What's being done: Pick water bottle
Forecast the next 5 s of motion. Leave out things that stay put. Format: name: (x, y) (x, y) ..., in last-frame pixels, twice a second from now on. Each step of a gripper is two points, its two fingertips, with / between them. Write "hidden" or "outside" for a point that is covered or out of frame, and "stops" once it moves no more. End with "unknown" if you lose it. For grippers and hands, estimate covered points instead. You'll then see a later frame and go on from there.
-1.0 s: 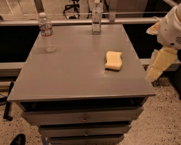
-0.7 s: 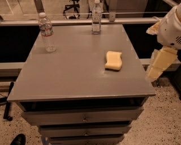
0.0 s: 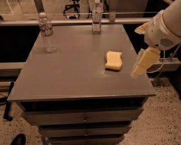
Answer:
robot gripper: (133, 76)/(135, 31) (117, 68)/(122, 29) (101, 60)/(108, 27) (98, 59)/(106, 26) (89, 55)/(100, 23) (76, 52)/(88, 23) (59, 50)/(71, 25) (47, 49)/(59, 26) (39, 46)/(49, 26) (39, 38)/(44, 28) (42, 35)/(45, 26)

